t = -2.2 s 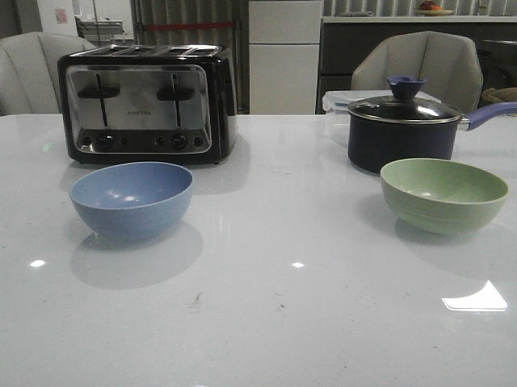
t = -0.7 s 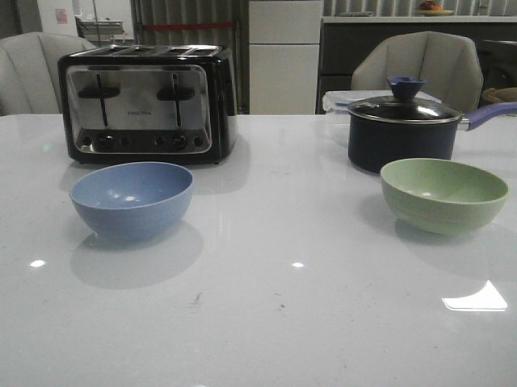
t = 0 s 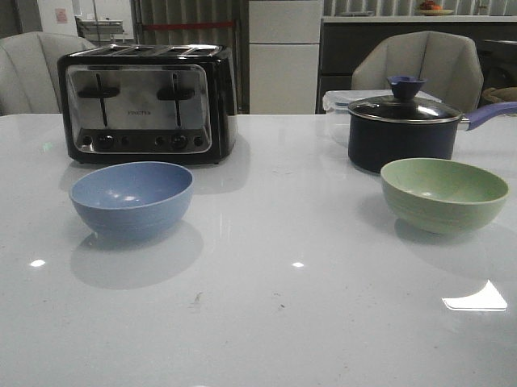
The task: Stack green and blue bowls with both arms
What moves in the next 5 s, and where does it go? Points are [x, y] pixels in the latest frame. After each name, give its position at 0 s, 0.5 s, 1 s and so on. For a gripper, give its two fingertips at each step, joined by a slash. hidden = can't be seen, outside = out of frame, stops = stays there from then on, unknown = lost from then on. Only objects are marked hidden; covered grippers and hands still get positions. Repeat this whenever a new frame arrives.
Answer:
green bowl: [444, 197] [444, 197] [445, 196] [443, 195] [408, 158] [339, 173] [260, 250] [248, 261] stops
robot's left gripper: outside outside outside outside outside outside outside outside outside outside outside/[15, 119]
robot's right gripper: outside outside [488, 174]/outside [477, 206]/[504, 209] [474, 156]/[491, 157] [329, 185]/[344, 183] [289, 253]/[306, 249] [294, 159]/[325, 152] [435, 137]/[469, 122] outside outside

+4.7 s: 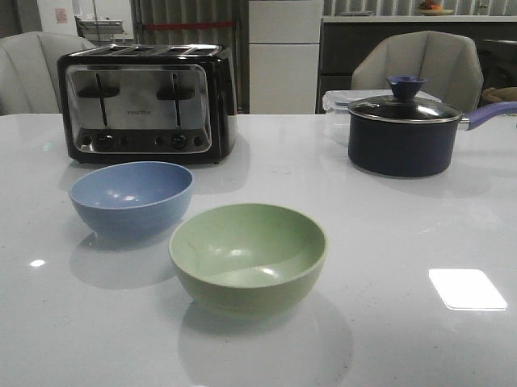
blue bowl: [132, 201] [132, 201] [132, 201] [132, 200] [140, 148] [175, 164] [218, 207] [250, 239] stops
robot's left gripper: outside [14, 142]/[57, 150] [75, 193]/[110, 198] [91, 200]/[101, 202] [87, 126]/[97, 127] [202, 211]/[212, 214] [197, 217]/[220, 224] [145, 99]/[172, 103] outside outside outside

